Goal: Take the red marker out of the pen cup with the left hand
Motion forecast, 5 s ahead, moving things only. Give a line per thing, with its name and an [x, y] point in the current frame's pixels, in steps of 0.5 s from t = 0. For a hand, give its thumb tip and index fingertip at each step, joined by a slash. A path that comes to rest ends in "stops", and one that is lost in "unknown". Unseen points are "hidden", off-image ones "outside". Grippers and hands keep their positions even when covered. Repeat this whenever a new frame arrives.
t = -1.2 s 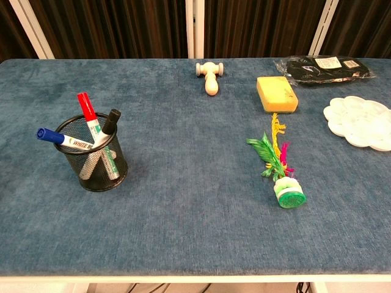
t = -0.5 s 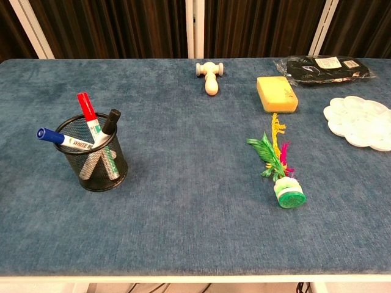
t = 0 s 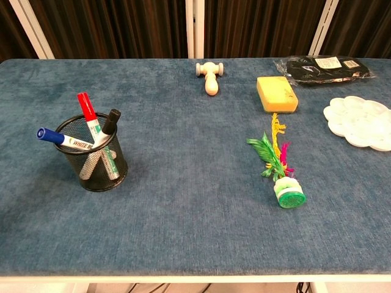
red-capped marker: [99, 137] [99, 137] [99, 137] [99, 137] [99, 137] [99, 137] [98, 138] [91, 131] [94, 70] [101, 29] [101, 60]
black-capped marker: [100, 145] [100, 145] [100, 145] [100, 145] [100, 145] [100, 145] [100, 146] [86, 151] [91, 150] [97, 148] [97, 148]
left robot hand: outside [34, 84]/[74, 50] [68, 93]/[102, 77] [78, 95]/[99, 92] [81, 100]/[93, 101] [81, 101]/[90, 103] [82, 102]/[89, 104] [79, 93]/[87, 96] [75, 61]/[86, 65] outside [81, 26]/[87, 23]

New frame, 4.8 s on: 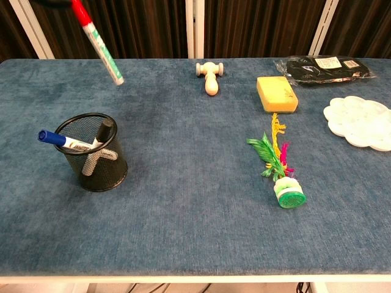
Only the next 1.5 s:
red-capped marker: [97, 42] [105, 84] [91, 96] [96, 105]
left robot hand: [75, 3]/[81, 0] [88, 57]/[94, 51] [62, 54]/[78, 16] outside

